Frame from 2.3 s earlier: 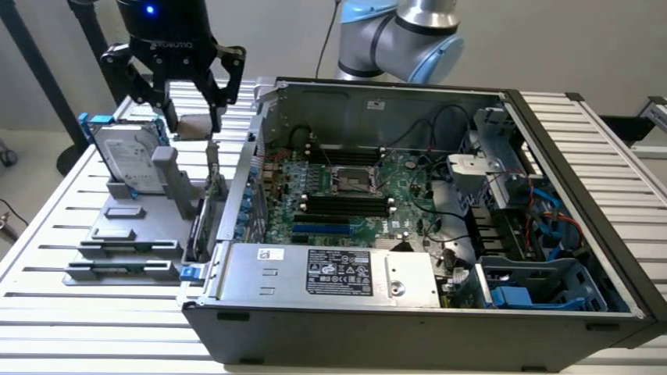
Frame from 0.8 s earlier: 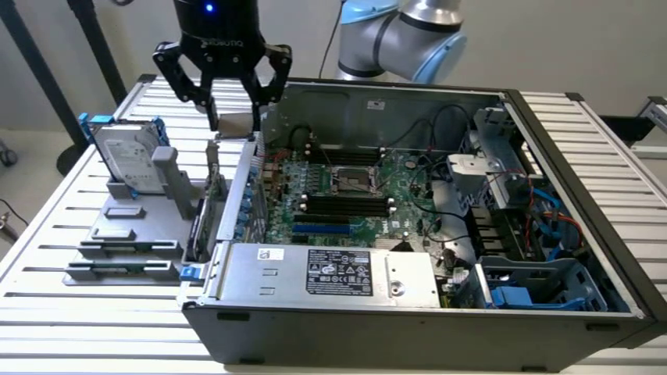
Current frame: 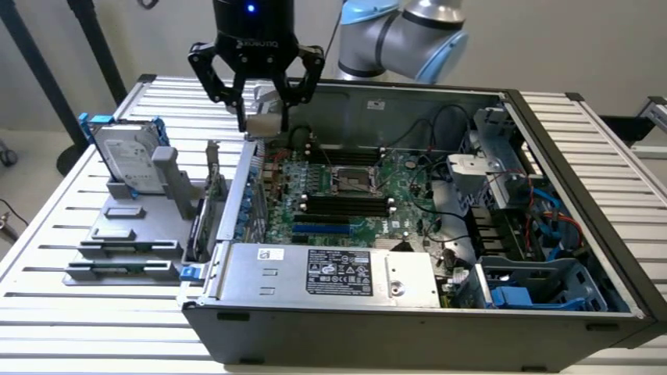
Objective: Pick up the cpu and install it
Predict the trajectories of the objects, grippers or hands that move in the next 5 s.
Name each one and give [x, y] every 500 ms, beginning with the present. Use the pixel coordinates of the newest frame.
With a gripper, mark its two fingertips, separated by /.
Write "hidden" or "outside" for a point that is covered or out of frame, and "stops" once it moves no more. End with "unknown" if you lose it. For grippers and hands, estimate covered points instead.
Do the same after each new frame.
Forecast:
silver square CPU: [264, 126] [282, 128] [301, 129] [319, 130] [337, 129] [352, 127] [360, 123] [361, 120] [359, 120] [359, 124] [358, 126]
gripper: [283, 129]/[247, 129] [301, 131]/[265, 131] [319, 134]/[283, 134] [337, 133]/[302, 133] [354, 132]/[320, 132] [368, 129]/[334, 129] [375, 125]/[343, 125] [375, 122]/[344, 122] [373, 122]/[343, 122] [372, 127]/[342, 126] [372, 131]/[342, 129]

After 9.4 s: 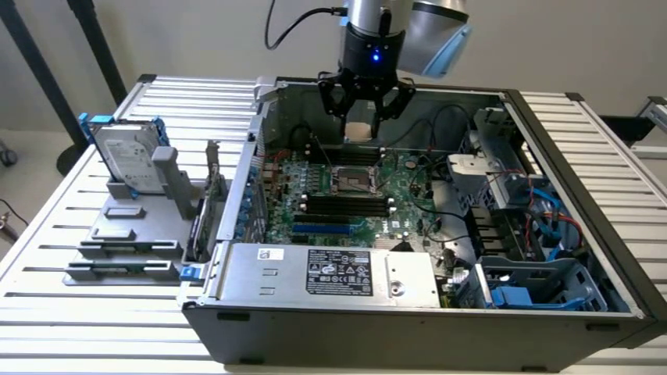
gripper: [371, 135]/[344, 134] [371, 136]/[344, 133] [371, 137]/[344, 133] [371, 138]/[344, 132] [371, 139]/[345, 132] [371, 141]/[346, 132] [371, 142]/[347, 133] [371, 144]/[348, 133] [371, 146]/[349, 133] stops

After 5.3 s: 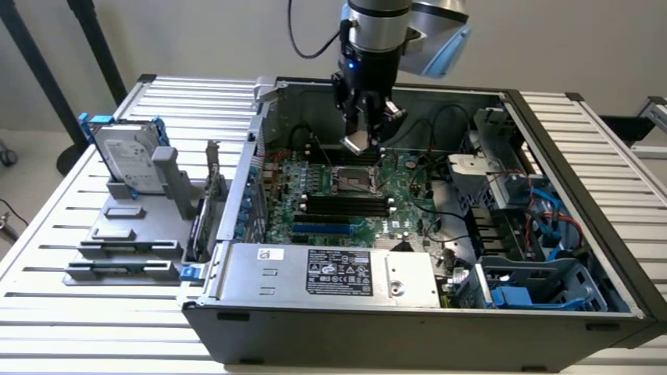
silver square CPU: [357, 143] [358, 144] [358, 146] [359, 147] [359, 149] [359, 152] [359, 154] [359, 156] [358, 158] stops
gripper: [370, 151]/[352, 136] [369, 153]/[353, 137] [368, 155]/[355, 139] [367, 158]/[356, 141] [367, 160]/[357, 142] [365, 163]/[358, 145] [364, 166]/[359, 147] [362, 168]/[360, 150] [360, 171]/[359, 153] stops

